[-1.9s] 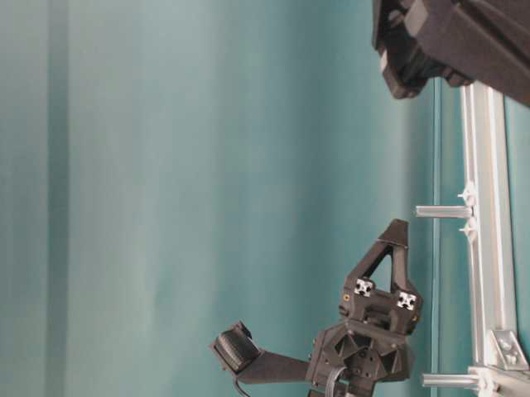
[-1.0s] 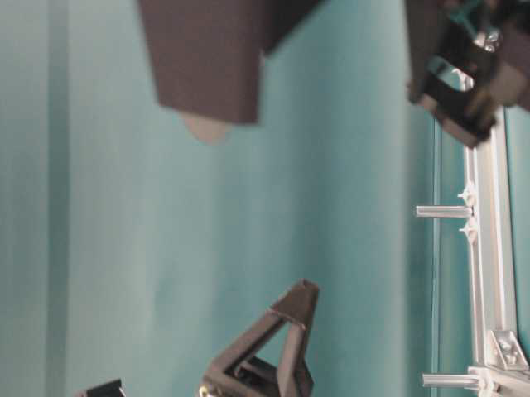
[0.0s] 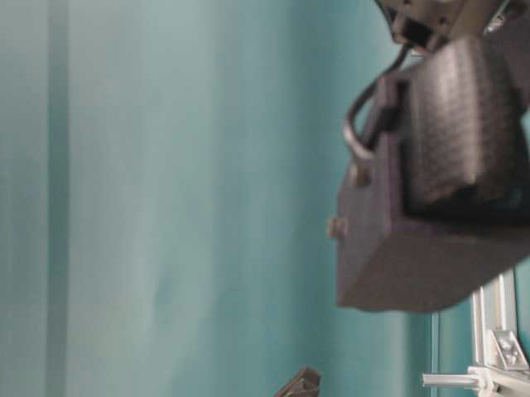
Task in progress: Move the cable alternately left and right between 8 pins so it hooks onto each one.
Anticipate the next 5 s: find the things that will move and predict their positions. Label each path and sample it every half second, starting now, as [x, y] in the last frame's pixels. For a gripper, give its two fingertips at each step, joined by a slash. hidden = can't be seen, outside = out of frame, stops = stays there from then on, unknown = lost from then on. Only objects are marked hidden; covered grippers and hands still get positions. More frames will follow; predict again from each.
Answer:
white flat cable: hidden hidden hidden hidden [523, 162] [526, 253] hidden hidden hidden hidden hidden
robot's right gripper: outside outside outside outside [522, 186]/[512, 168] outside outside outside outside outside outside

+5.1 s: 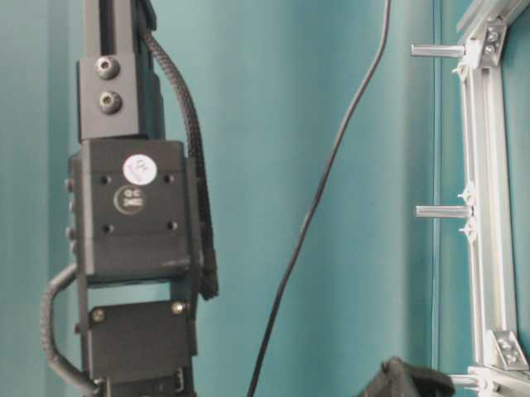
white flat cable: hidden hidden [522, 361] hidden hidden hidden hidden [435, 388] [446, 382] [452, 367] [456, 352]
robot's right gripper: outside outside [528, 375]/[519, 346] [478, 356]/[474, 335] outside outside outside [414, 394]/[413, 375] [430, 385]/[429, 366] [434, 351]/[435, 332] [446, 335]/[446, 314]

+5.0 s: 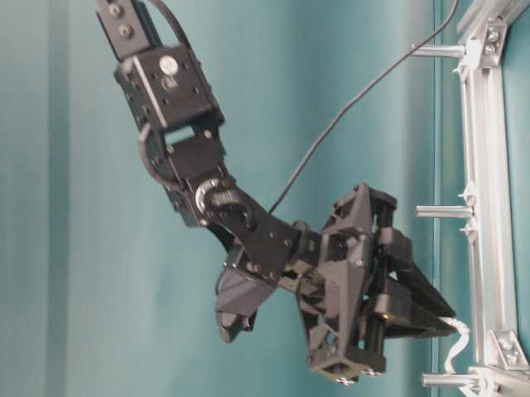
white flat cable: [456, 352] [456, 362] [466, 336] [456, 290] [452, 257] [456, 234] [460, 212] [460, 212] [462, 208] [462, 203] [462, 201]
robot's right gripper: [447, 335]/[447, 314] [439, 356]/[438, 336] [466, 306]/[463, 287] [439, 202]/[436, 188] [405, 123]/[401, 111] [401, 81]/[393, 72] [396, 58]/[387, 51] [388, 59]/[377, 56] [412, 39]/[400, 37] [433, 28]/[423, 25] [458, 17]/[453, 12]

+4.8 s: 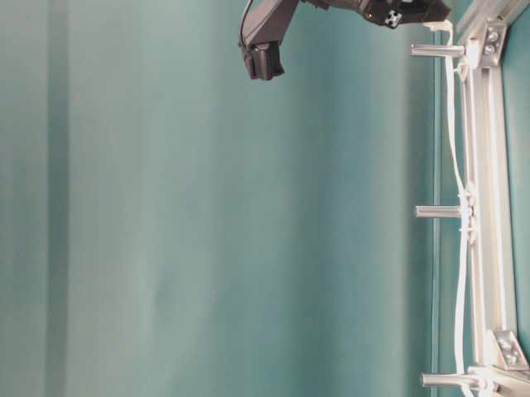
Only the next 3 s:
white flat cable: [461, 201] [462, 201] [463, 250] stops
robot's right gripper: [446, 15]/[440, 10] [476, 4]/[474, 2] [477, 6]/[474, 4] [487, 14]/outside [404, 34]/[393, 12] outside/[356, 6] outside

